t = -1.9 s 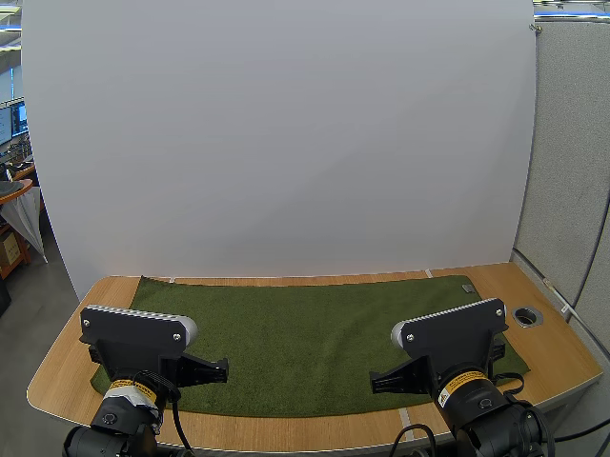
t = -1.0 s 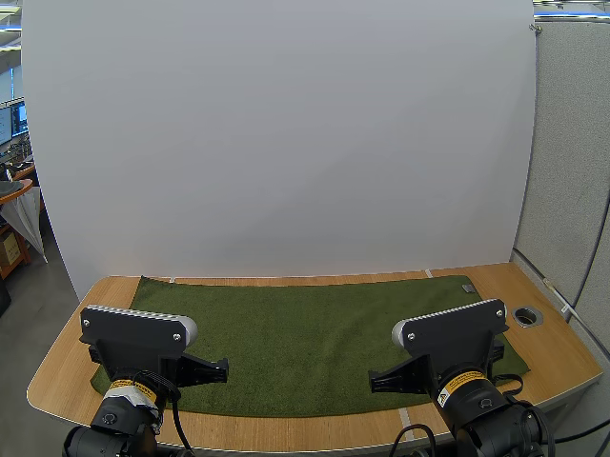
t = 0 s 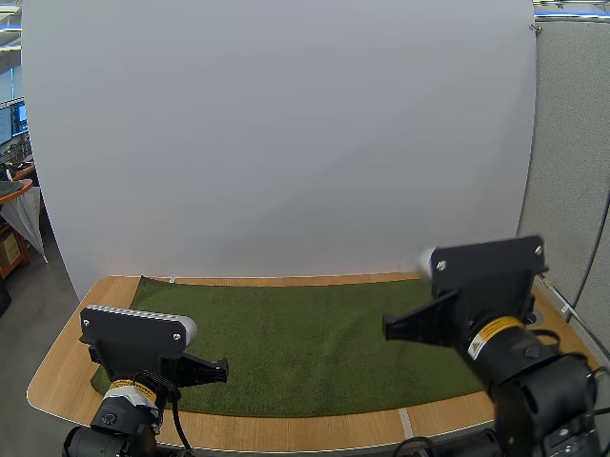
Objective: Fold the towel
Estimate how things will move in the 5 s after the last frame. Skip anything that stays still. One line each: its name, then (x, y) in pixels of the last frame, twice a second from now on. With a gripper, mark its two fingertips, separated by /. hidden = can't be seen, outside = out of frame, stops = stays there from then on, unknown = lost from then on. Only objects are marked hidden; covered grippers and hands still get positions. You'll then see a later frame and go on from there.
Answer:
right gripper: (448, 290)/(454, 290) (444, 260)/(479, 260) (425, 268)/(505, 265) (433, 255)/(509, 273) (438, 243)/(507, 268) (441, 230)/(502, 253) (446, 237)/(492, 252) (450, 244)/(484, 259) (471, 243)/(502, 261) (478, 242)/(510, 257) (475, 245)/(509, 254)

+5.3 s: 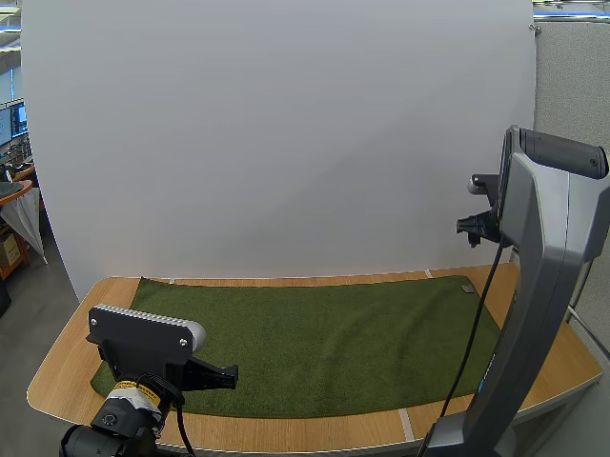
right gripper: (473, 248)/(508, 252) (470, 255)/(502, 256) (468, 262)/(497, 260) (462, 266)/(488, 265) (457, 275)/(481, 275) (450, 279)/(475, 280) (444, 279)/(470, 282) (446, 279)/(465, 281) (449, 278)/(459, 281) (450, 272)/(453, 274) (443, 243)/(446, 246)

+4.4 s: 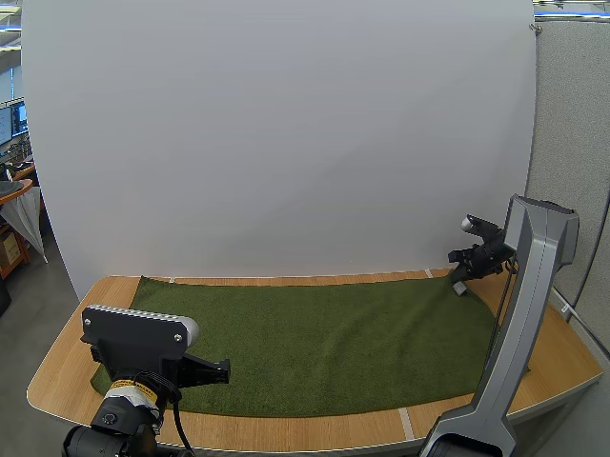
green towel: (308, 346) (305, 342) (291, 336) (259, 326) (244, 331) (227, 335) (219, 341) (218, 343) (216, 344) stops
right gripper: (451, 278)/(455, 280) (444, 249)/(448, 251) (412, 210)/(415, 214) (341, 158)/(344, 162) (257, 173)/(260, 178) (202, 194)/(206, 198) (175, 219)/(179, 223) (155, 232)/(159, 236) (150, 241)/(154, 244) (151, 247)/(154, 250) (149, 255)/(153, 257)

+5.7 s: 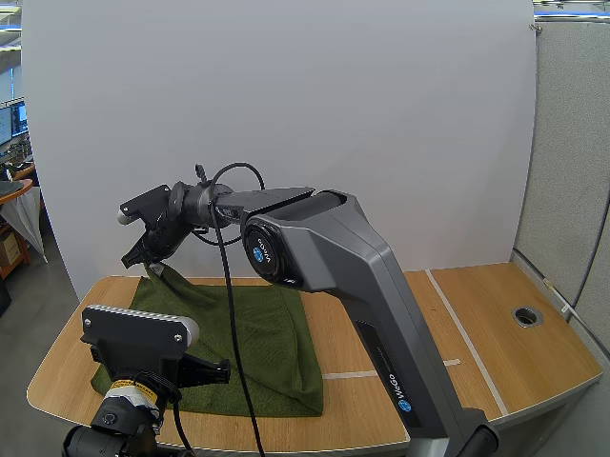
left gripper: (170, 342)/(175, 343) (170, 342)/(175, 343) (170, 342)/(175, 343) (170, 342)/(175, 343) (170, 342)/(175, 343) (170, 342)/(175, 343) (170, 342)/(175, 343) (170, 342)/(175, 343) (170, 342)/(175, 343) (170, 342)/(175, 343) (172, 323)/(178, 324)
right gripper: (147, 266)/(151, 268) (146, 278)/(150, 280) (149, 279)/(153, 280) (150, 276)/(154, 278) (146, 275)/(145, 268) (141, 262)/(131, 243) (149, 237)/(135, 218) (157, 185)/(143, 162) (203, 119)/(189, 93) (260, 116)/(243, 91) (312, 142)/(296, 112)

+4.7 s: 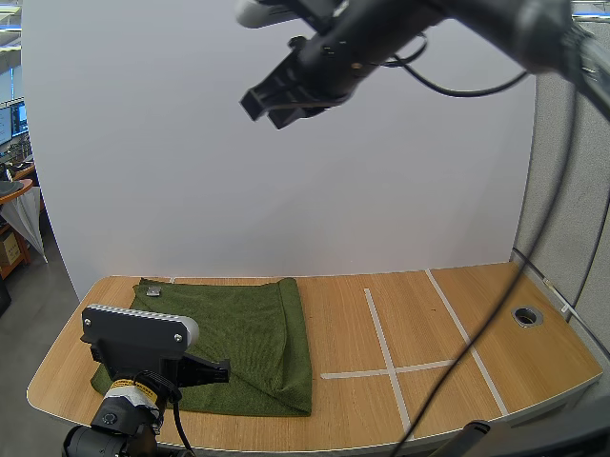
left gripper: (170, 342)/(175, 343) (174, 310)/(179, 311) (178, 278)/(183, 280) (212, 255)/(216, 257) (251, 250)/(254, 252) (266, 259)/(269, 261) (268, 275)/(273, 277) (270, 280)/(280, 283) (270, 277)/(293, 282) (273, 285)/(298, 290) (270, 287)/(291, 292)
right gripper: (277, 129)/(260, 104) (335, 150)/(319, 117) (392, 172)/(379, 131) (421, 201)/(407, 152) (433, 227)/(417, 172) (438, 236)/(420, 178) (438, 236)/(420, 178) (439, 235)/(422, 177) (439, 234)/(424, 176) stops

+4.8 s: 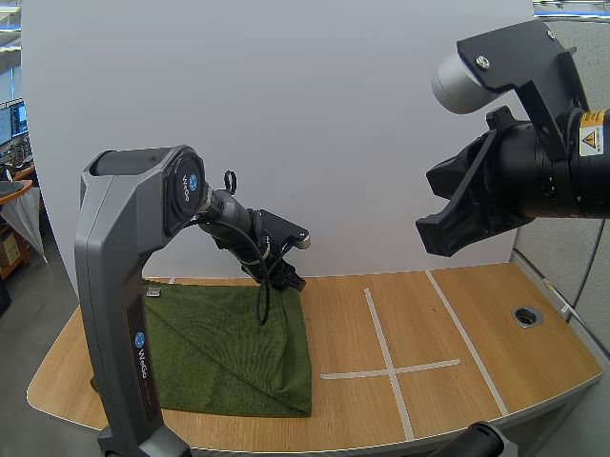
left gripper: (269, 285)/(293, 290) (273, 290)/(290, 295) (276, 294)/(284, 297) (276, 295)/(280, 297) (268, 296)/(272, 298) (241, 305)/(245, 307) (203, 320)/(207, 322) (164, 333)/(168, 335) (138, 332)/(142, 334) (122, 341)/(125, 343) (105, 350)/(109, 351)

